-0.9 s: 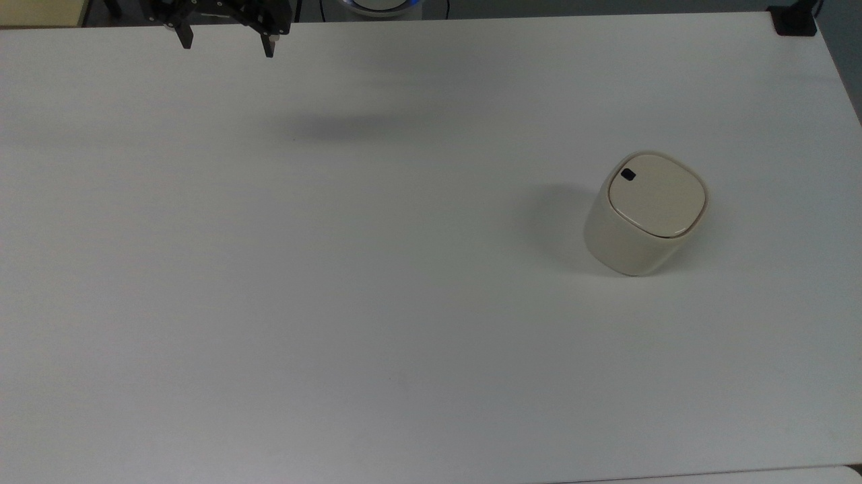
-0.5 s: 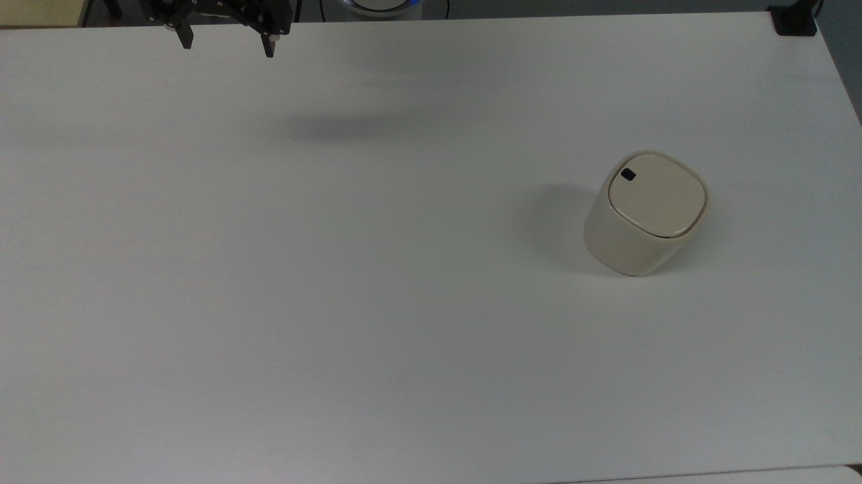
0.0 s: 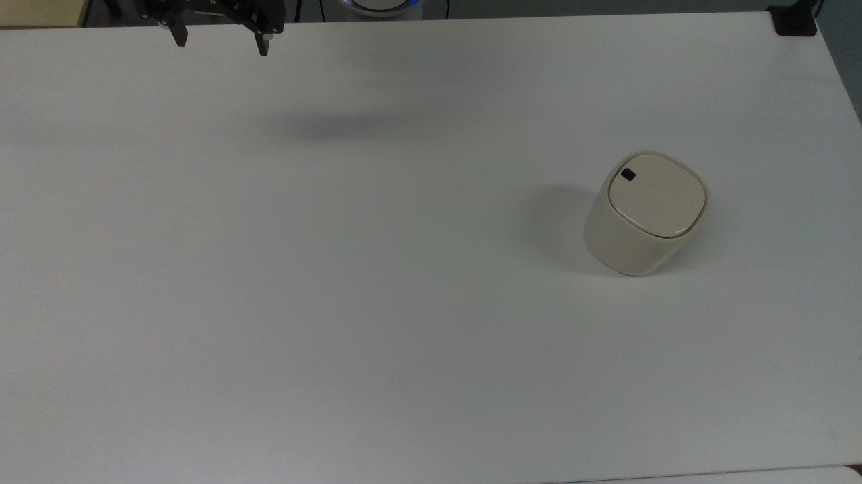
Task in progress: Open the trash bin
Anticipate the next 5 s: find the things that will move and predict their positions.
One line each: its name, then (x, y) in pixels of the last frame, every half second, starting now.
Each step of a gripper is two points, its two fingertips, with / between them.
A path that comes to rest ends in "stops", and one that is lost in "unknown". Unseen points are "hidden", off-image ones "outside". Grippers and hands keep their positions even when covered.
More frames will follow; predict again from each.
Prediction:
gripper: (187, 43)/(262, 51) (191, 44)/(266, 52) (195, 48)/(269, 56) (201, 53)/(276, 56) (249, 67)/(323, 60) (346, 84)/(401, 67) (465, 98)/(485, 86) (558, 127)/(560, 125) (623, 154)/(625, 152) (643, 174)/(644, 174) (646, 177)/(647, 177)

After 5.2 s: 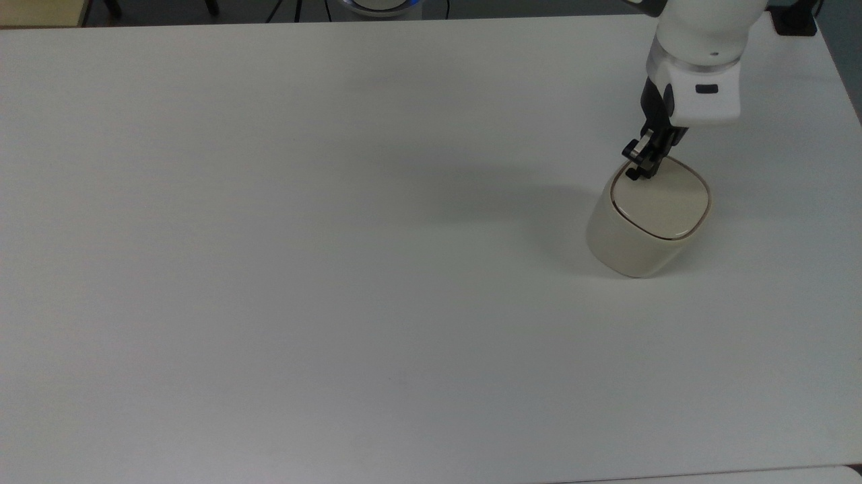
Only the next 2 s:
gripper: (649, 175)/(650, 174) (579, 118)/(590, 111) (385, 52)/(456, 38) (287, 33)/(362, 39) (272, 35)/(346, 44)

